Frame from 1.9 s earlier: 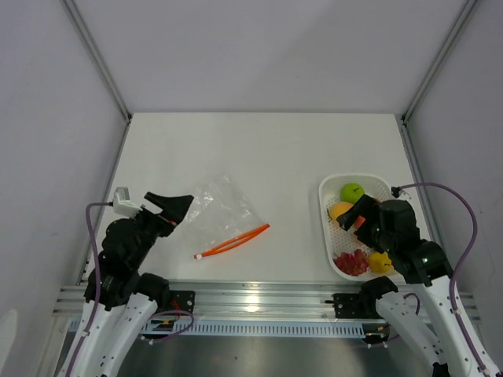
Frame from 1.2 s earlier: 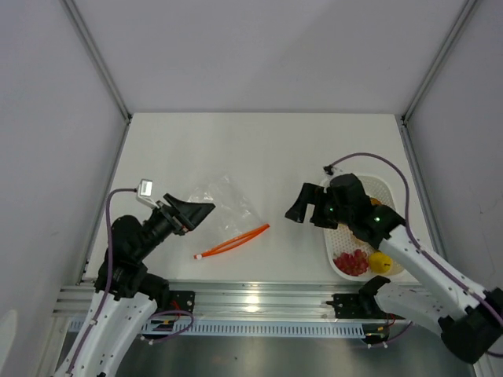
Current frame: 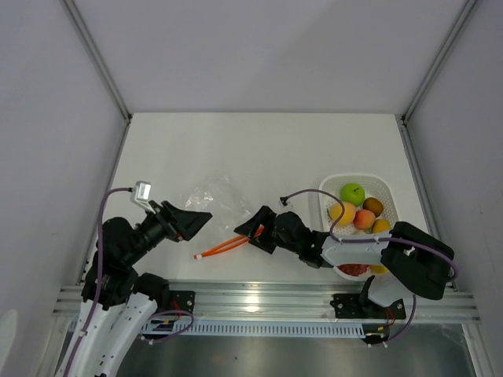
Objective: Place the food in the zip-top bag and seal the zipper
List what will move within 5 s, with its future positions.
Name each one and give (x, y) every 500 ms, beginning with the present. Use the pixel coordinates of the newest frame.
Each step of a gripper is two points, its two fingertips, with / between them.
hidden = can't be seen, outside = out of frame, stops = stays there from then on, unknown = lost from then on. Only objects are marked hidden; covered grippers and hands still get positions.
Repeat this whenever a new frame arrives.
clear zip-top bag with orange zipper: (225, 217) (223, 216) (221, 214) (220, 213) (219, 212) (216, 210) (218, 217) (221, 224) (223, 228) (226, 226) (229, 221)
robot's left gripper: (197, 212)/(210, 212) (200, 216)/(213, 217) (200, 217)/(213, 218) (199, 221)/(213, 222) (196, 224)/(211, 225) (200, 225)/(213, 227) (214, 234)/(229, 238) (224, 233)/(238, 238) (232, 231)/(247, 236) (241, 234)/(241, 234) (240, 226)/(240, 226)
robot's right gripper: (236, 229)/(249, 239) (231, 226)/(242, 238) (232, 227)/(242, 239) (233, 222)/(243, 232) (236, 220)/(237, 221) (228, 210)/(228, 210) (240, 218)/(240, 218) (236, 226)/(236, 226) (237, 226)/(237, 226) (242, 225)/(242, 225) (249, 228)/(268, 233)

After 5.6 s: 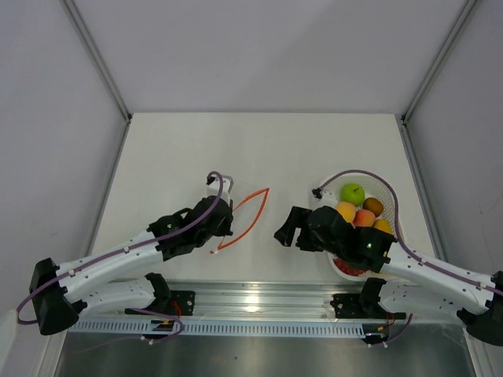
clear zip-top bag with orange zipper: (232, 216) (240, 217) (242, 217) (244, 217) (244, 218) (245, 219) (249, 221) (252, 223) (252, 225) stops
small beige garlic-like food: hidden hidden (359, 237) hidden hidden hidden (309, 218) (289, 222) (269, 226) hidden hidden
robot's left gripper: (232, 217)/(232, 217) (237, 219)/(237, 219) (239, 218)/(239, 218) (241, 219)/(241, 219) (240, 220)/(240, 220) (240, 222)/(240, 222) (243, 221)/(243, 221) (247, 225)/(247, 225) (249, 228)/(249, 228) stops
robot's right gripper: (276, 234)/(297, 237) (337, 215)/(357, 230) (359, 230)/(375, 247) (356, 228)/(369, 243) (357, 230)/(367, 241) (358, 230)/(366, 238) (328, 222)/(337, 227) (283, 224)/(291, 221) (261, 230)/(270, 226) (254, 226)/(278, 217) (299, 190)/(324, 197)

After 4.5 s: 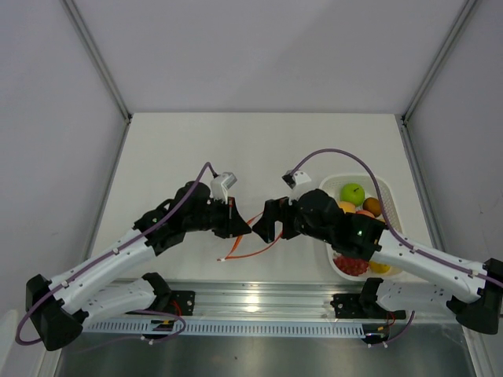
bunch of red grapes: (351, 262) (351, 262) (351, 262) (351, 262) (351, 262) (348, 259) (347, 248) (351, 223) (316, 205) (277, 208) (263, 221)
robot's left gripper: (251, 229)/(251, 229) (251, 227)/(251, 227) (252, 231)/(252, 231) (252, 230)/(252, 230) (254, 231)/(254, 231) (254, 232)/(254, 232) (254, 232)/(254, 232) (254, 233)/(254, 233) (256, 228)/(256, 228) (259, 227)/(259, 227) (261, 225)/(261, 225)
robot's right gripper: (254, 227)/(278, 218) (292, 193)/(318, 199) (346, 207)/(365, 231) (344, 238)/(360, 261) (343, 250)/(358, 273) (343, 254)/(352, 271) (347, 259)/(348, 260) (355, 229)/(356, 231) (317, 201)/(319, 202) (267, 206)/(269, 205) (261, 216)/(263, 215)

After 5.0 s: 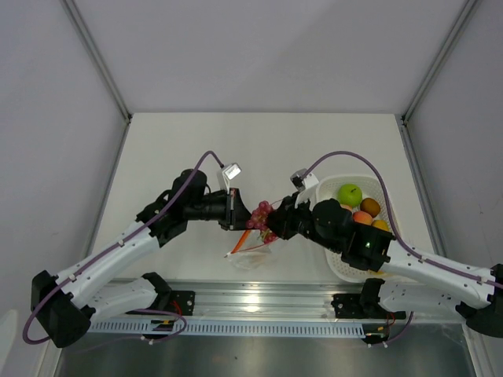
clear zip-top bag with orange zipper: (256, 235) (252, 230) (246, 233) (242, 237) (255, 235) stops
small beige garlic-like food: (247, 260) (231, 233) (221, 243) (214, 248) (242, 248) (236, 251) stops
bunch of red grapes: (263, 221) (263, 220) (267, 221) (249, 237) (252, 246) (247, 248) (247, 247) stops
yellow-orange citrus fruit: (339, 217) (339, 217) (339, 217) (339, 217) (339, 217) (339, 216) (338, 216) (338, 215) (338, 215) (340, 210) (323, 204)
robot's left gripper: (261, 225)/(261, 225) (260, 221)/(260, 221) (256, 220)/(256, 220) (253, 217)/(253, 217) (253, 219)/(253, 219) (254, 221)/(254, 221) stops
robot's right gripper: (261, 216)/(263, 215) (260, 220)/(281, 211) (265, 216)/(288, 210) (265, 223)/(287, 217) (324, 186)/(347, 200) (326, 213)/(347, 229) (329, 208)/(349, 225) (328, 207)/(347, 223) (328, 210)/(347, 226) (330, 209)/(347, 222) (314, 205)/(333, 213)

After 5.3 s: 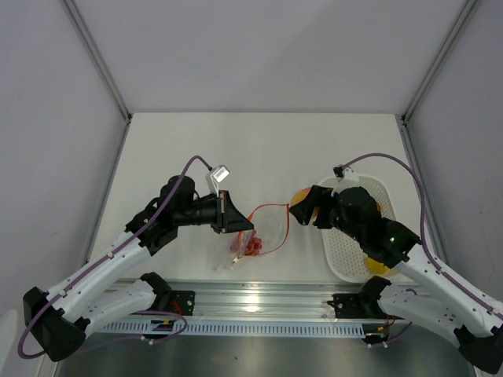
yellow-orange citrus fruit: (305, 202) (268, 223) (253, 241) (245, 249) stops
pink-orange peach: hidden (361, 221) (361, 221) (361, 221) (361, 221) (361, 221) (360, 221) (357, 220) (354, 218) (328, 214) (273, 211)
robot's right gripper: (292, 209)/(312, 210) (254, 233)/(273, 222) (255, 231)/(280, 219) (291, 200)/(320, 203) (359, 196)/(382, 218) (359, 209)/(381, 230) (354, 208)/(375, 226) (351, 210)/(368, 224) (350, 213)/(364, 225) (338, 206)/(353, 216) (262, 211)/(277, 206)

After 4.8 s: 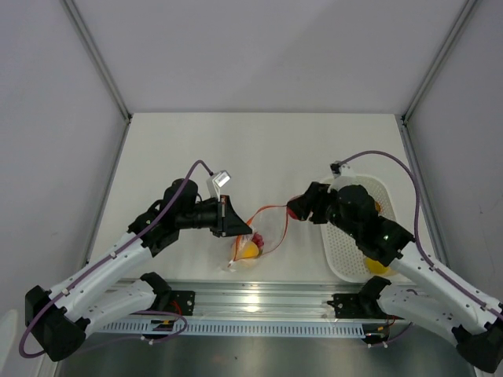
pink-orange peach: (297, 208) (254, 214) (257, 217) (262, 240) (263, 246) (264, 246) (264, 246) (264, 246) (263, 246) (265, 248) (266, 251)
robot's left gripper: (252, 230)/(252, 230) (251, 231)/(251, 231) (250, 231)/(250, 231) (251, 228)/(251, 228) (250, 229)/(250, 229) (250, 229)/(250, 229) (250, 230)/(250, 230) (250, 230)/(250, 230) (248, 228)/(248, 228) (251, 234)/(251, 234) (254, 241)/(254, 241)
robot's right gripper: (289, 203)/(304, 203) (244, 214)/(261, 207) (248, 216)/(266, 208) (247, 220)/(274, 208) (264, 210)/(293, 205) (327, 199)/(351, 217) (359, 214)/(377, 239) (374, 229)/(388, 254) (367, 231)/(381, 255) (368, 229)/(383, 252) (371, 232)/(387, 253)

